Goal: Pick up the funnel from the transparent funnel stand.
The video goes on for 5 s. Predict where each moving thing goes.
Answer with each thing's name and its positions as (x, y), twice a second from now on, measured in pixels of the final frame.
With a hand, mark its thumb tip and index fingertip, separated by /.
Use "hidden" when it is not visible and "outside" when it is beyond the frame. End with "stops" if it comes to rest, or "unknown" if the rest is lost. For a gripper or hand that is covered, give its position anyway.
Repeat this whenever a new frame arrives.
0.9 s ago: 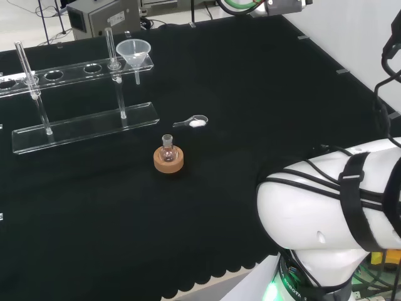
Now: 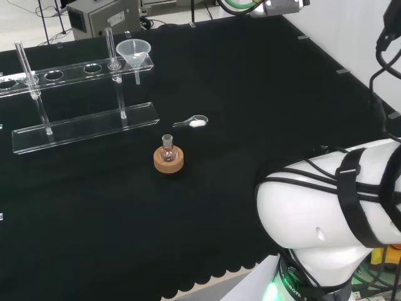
white robot hand: outside outside outside outside (130, 21)/(142, 10) (127, 36)/(136, 20) (123, 49)/(130, 29) (122, 53)/(129, 31) (122, 60)/(130, 36) (126, 63)/(132, 38) (128, 64)/(133, 40)

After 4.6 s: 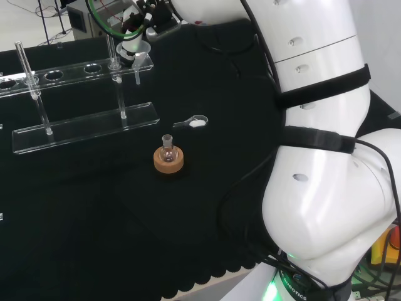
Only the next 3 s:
translucent plastic funnel: (135, 56) (135, 56) (135, 56) (134, 55) (134, 50) (134, 28) (134, 11)
white robot hand: (127, 63)/(133, 39) (128, 64)/(134, 40) (129, 66)/(135, 42) (129, 63)/(134, 41) (128, 56)/(134, 36) (128, 35)/(134, 15) (127, 19)/(134, 1)

